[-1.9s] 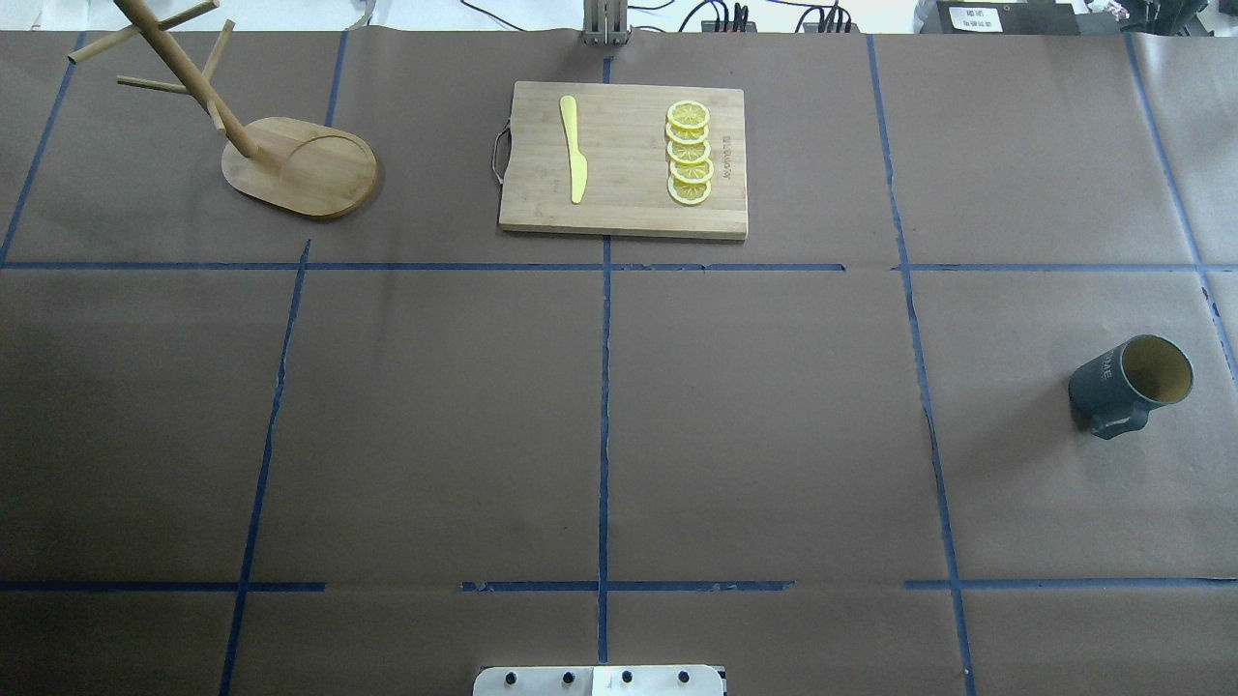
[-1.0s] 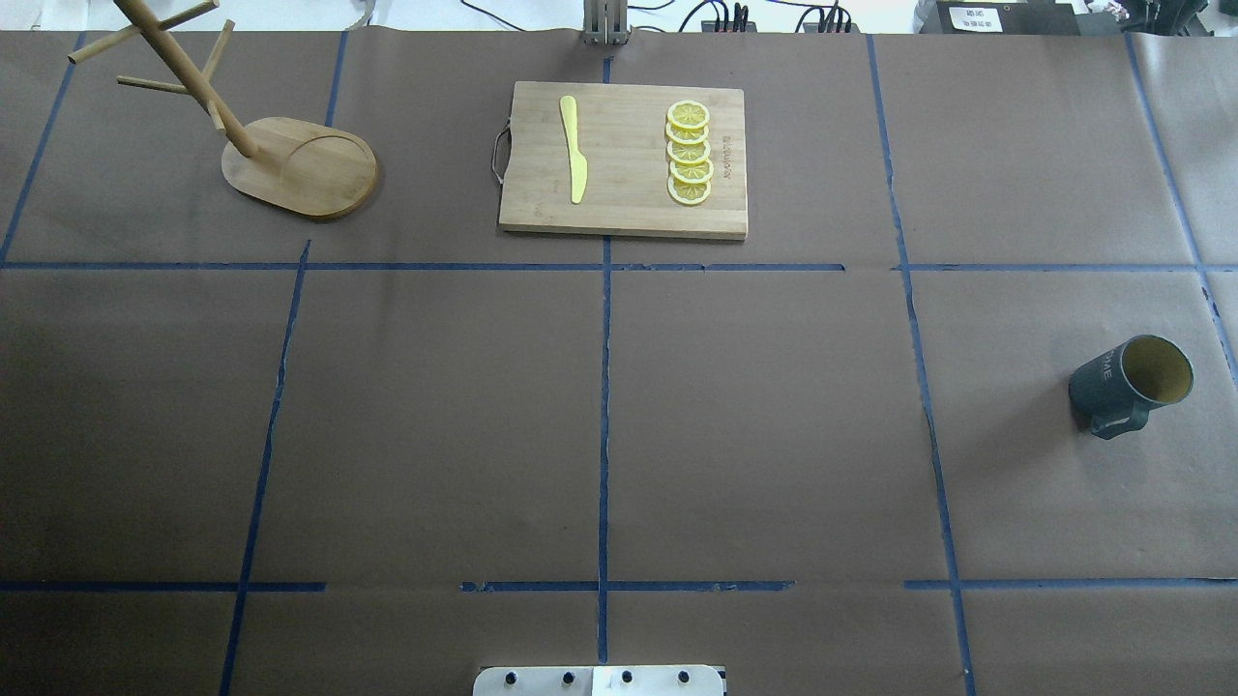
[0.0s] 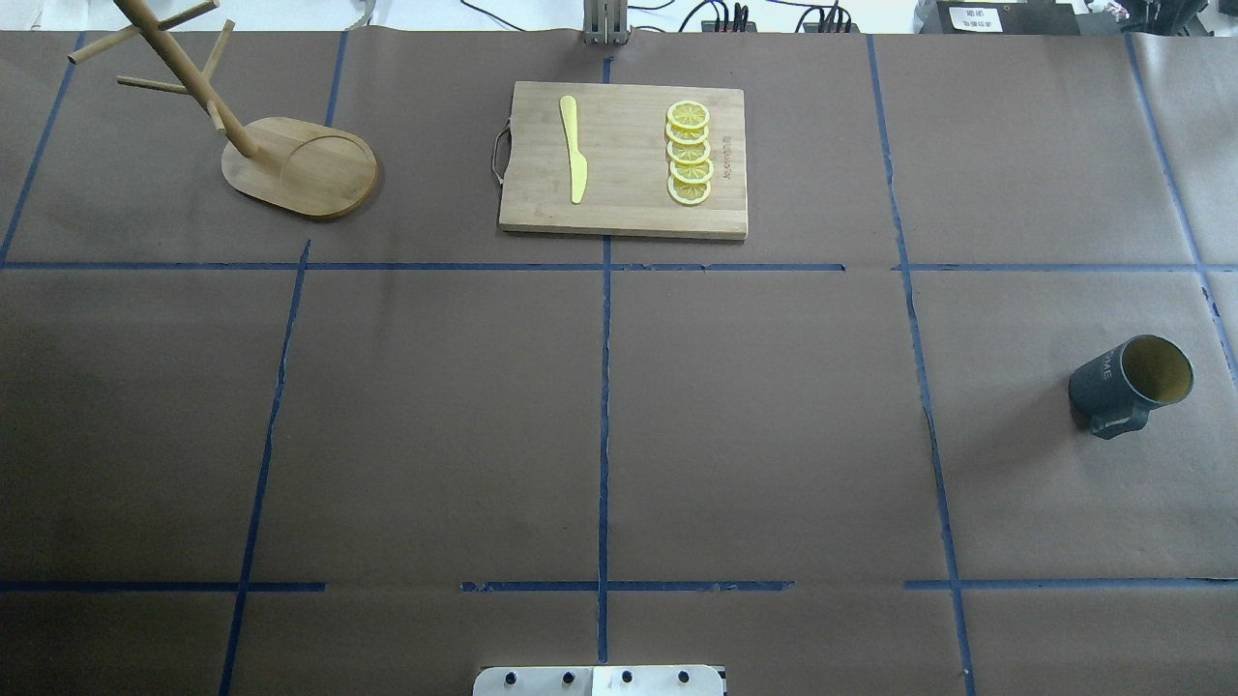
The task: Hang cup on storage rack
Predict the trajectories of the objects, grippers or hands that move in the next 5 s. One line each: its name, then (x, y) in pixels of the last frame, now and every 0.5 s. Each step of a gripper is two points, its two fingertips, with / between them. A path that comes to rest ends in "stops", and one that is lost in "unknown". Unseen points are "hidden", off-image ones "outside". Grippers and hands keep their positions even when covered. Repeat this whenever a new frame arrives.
dark teal cup: (1130, 385) (1130, 385) (1130, 385) (1130, 385) (1130, 385) (1121, 373) (1091, 309) (986, 235) (789, 259) (702, 299) (615, 339)
robot's right gripper: outside outside (1171, 324)/outside (1150, 358)/(1224, 358) (1150, 367)/(1208, 367) (1164, 365)/(1168, 365) (1150, 316)/(1153, 316) (1030, 227)/(1033, 228) (830, 261)/(833, 262) (699, 309)/(703, 310) (631, 348)/(635, 350)

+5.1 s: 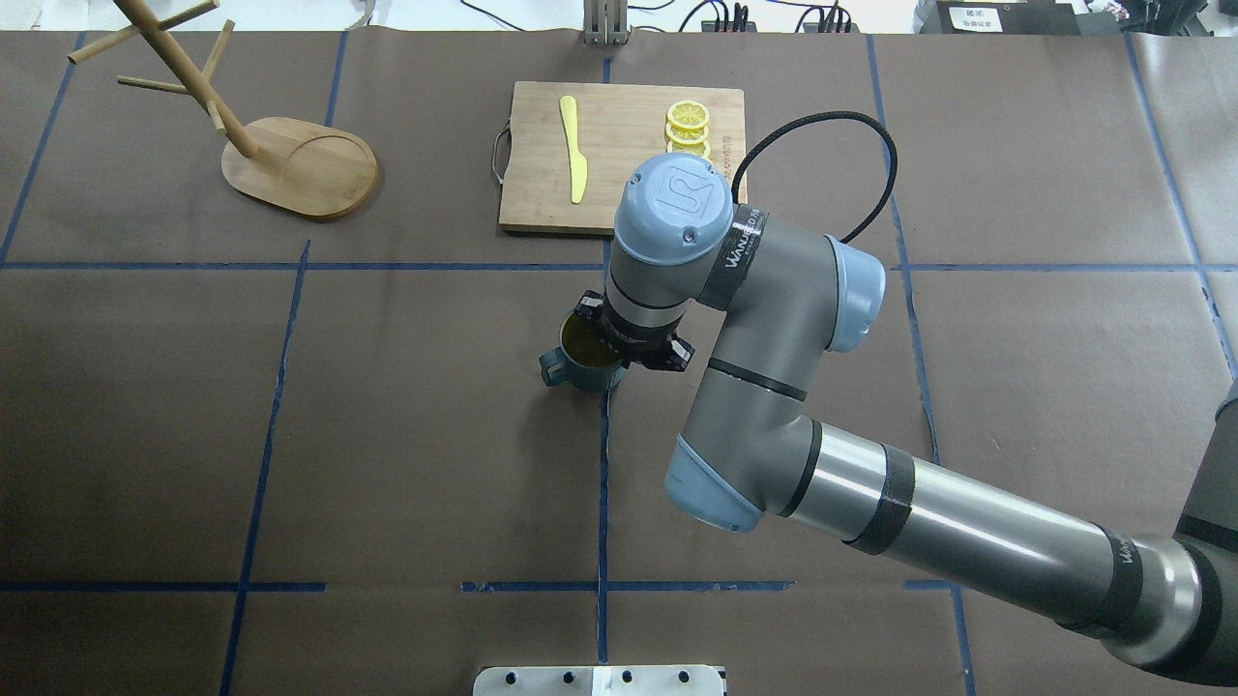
robot's left gripper: outside outside outside outside outside/(23, 258) (153, 289)/(219, 301) (317, 278)/(377, 302) (439, 303)/(485, 338) (504, 341)/(541, 390) (529, 373)/(566, 424) (538, 367)/(575, 415)
robot's right gripper: (626, 356)/(629, 358) (627, 363)/(630, 365) (628, 361)/(643, 370) (606, 338)/(669, 377) (612, 313)/(681, 357) (682, 279)/(756, 318) (792, 234)/(875, 255) (919, 196)/(1008, 197) (1039, 177)/(1127, 166) (1088, 174)/(1174, 160) (1097, 170)/(1183, 157)

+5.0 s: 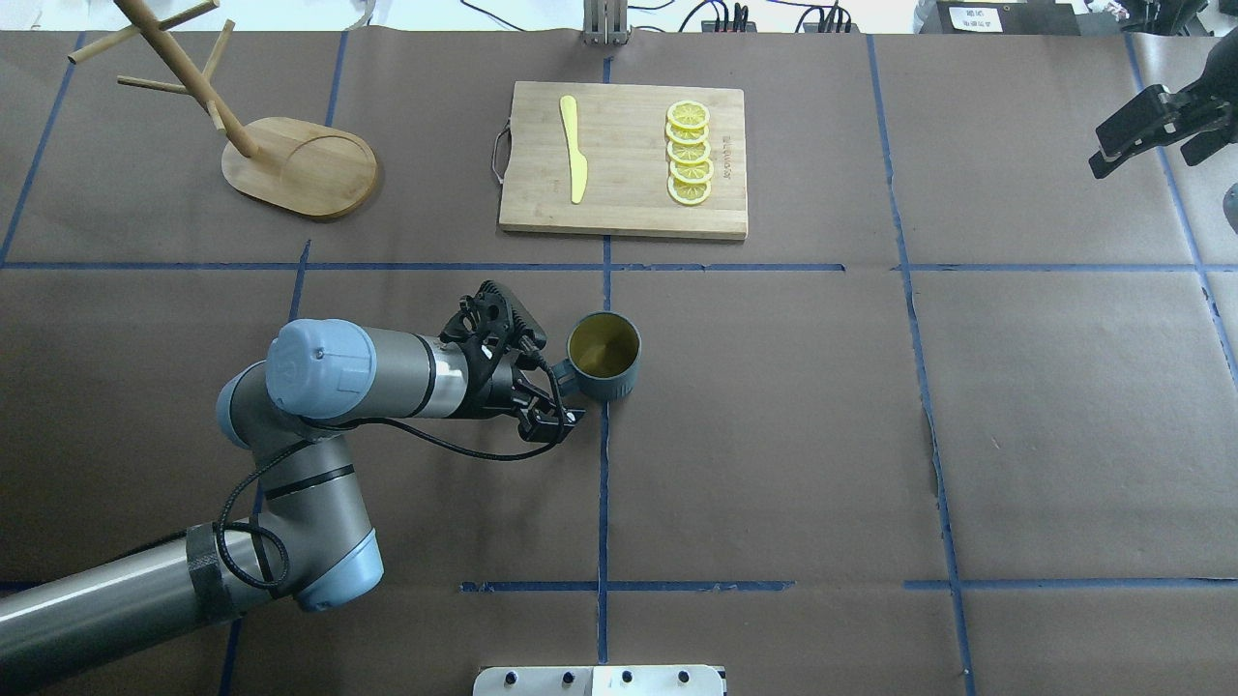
dark teal cup: (602, 358) (602, 357) (606, 347) (606, 318) (554, 214) (501, 130) (448, 71) (393, 18) (327, 1) (289, 6) (281, 15)
robot's left gripper: (538, 367)/(575, 415) (548, 369)/(580, 409) (570, 386)/(579, 397) (576, 359)/(587, 369) (542, 270)/(555, 273) (489, 178)/(500, 171) (452, 109)/(459, 94) (406, 43)/(403, 22) (335, 3)/outside (293, 21)/(279, 3) (298, 31)/(285, 13)
robot's right gripper: (1097, 170)/(1183, 157) (1101, 168)/(1187, 156) (1102, 168)/(1188, 156) (1128, 151)/(1215, 139) (1226, 145)/outside outside outside outside outside stops

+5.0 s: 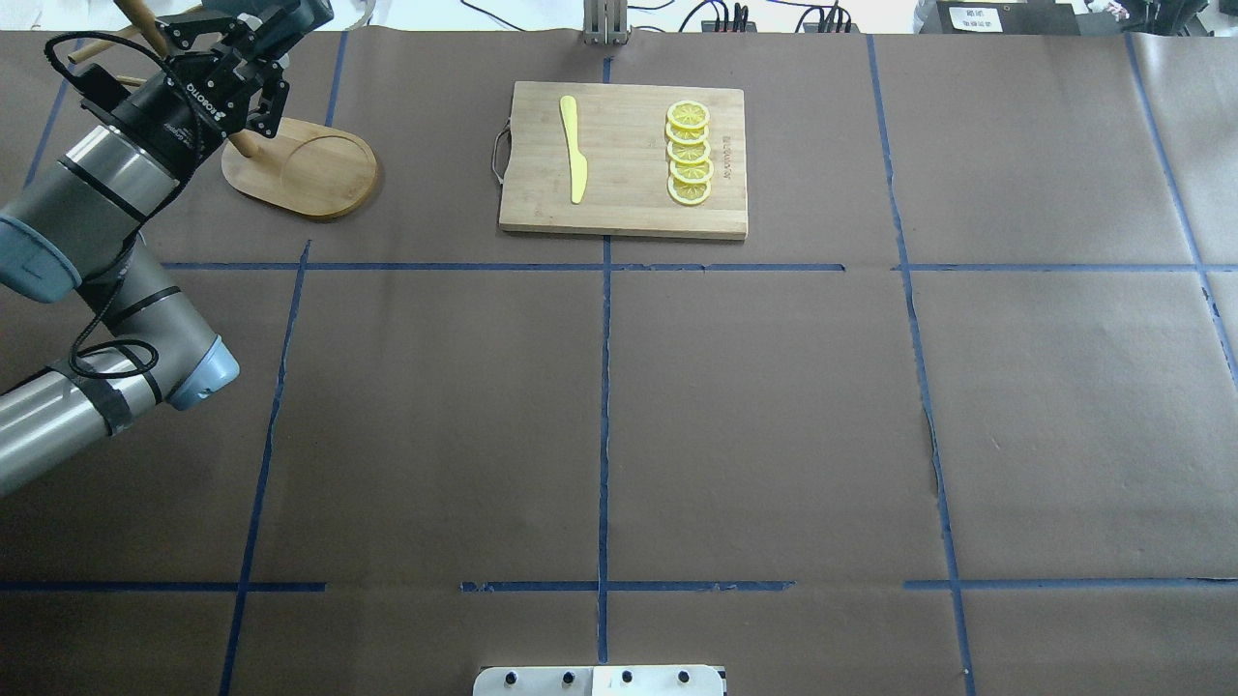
dark teal cup: (281, 15) (281, 15) (269, 9) (259, 5) (251, 2) (240, 0) (226, 0) (221, 2) (222, 7) (219, 12) (216, 16)
robot's left gripper: (298, 31)/(285, 13) (301, 33)/(289, 16) (285, 24)/(273, 6) (290, 16)/outside (296, 8)/outside outside outside (251, 7)/outside (244, 15)/outside (240, 22)/(226, 5) (235, 27)/(220, 10)

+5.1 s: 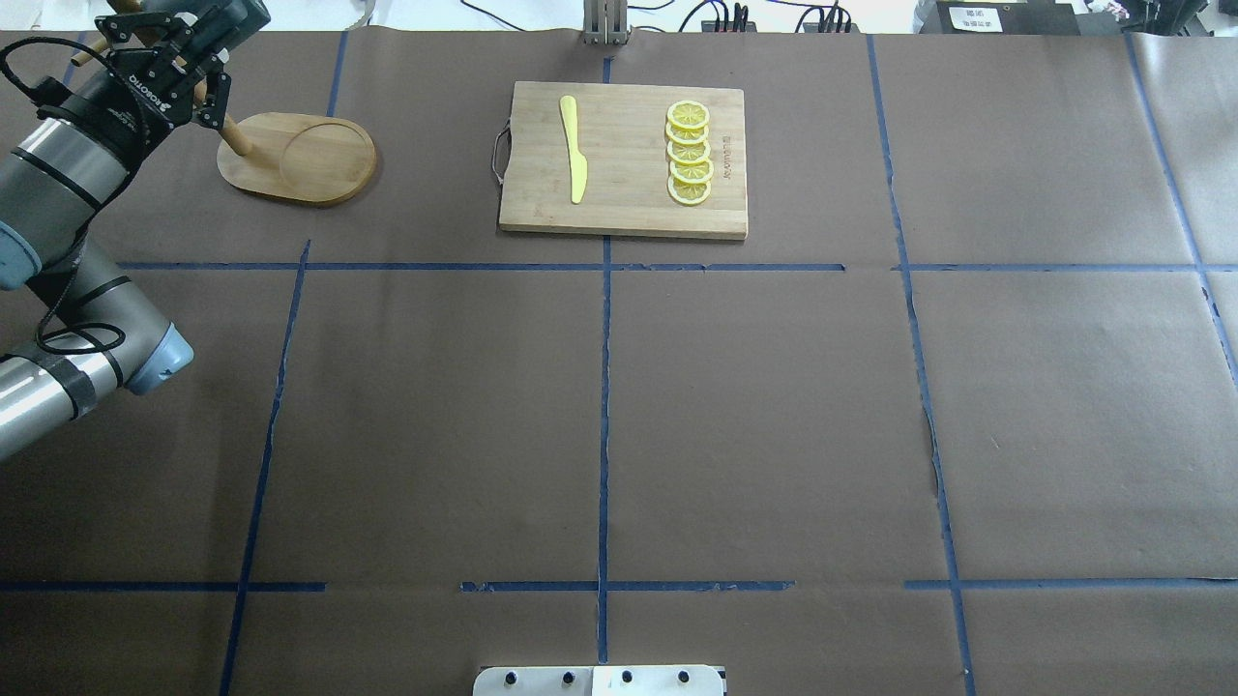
robot's left gripper: (234, 28)/(219, 12) (232, 33)/(216, 14) (234, 52)/(200, 13) (235, 53)/(195, 8) (208, 81)/(134, 6) (145, 95)/(68, 8) outside outside outside outside outside

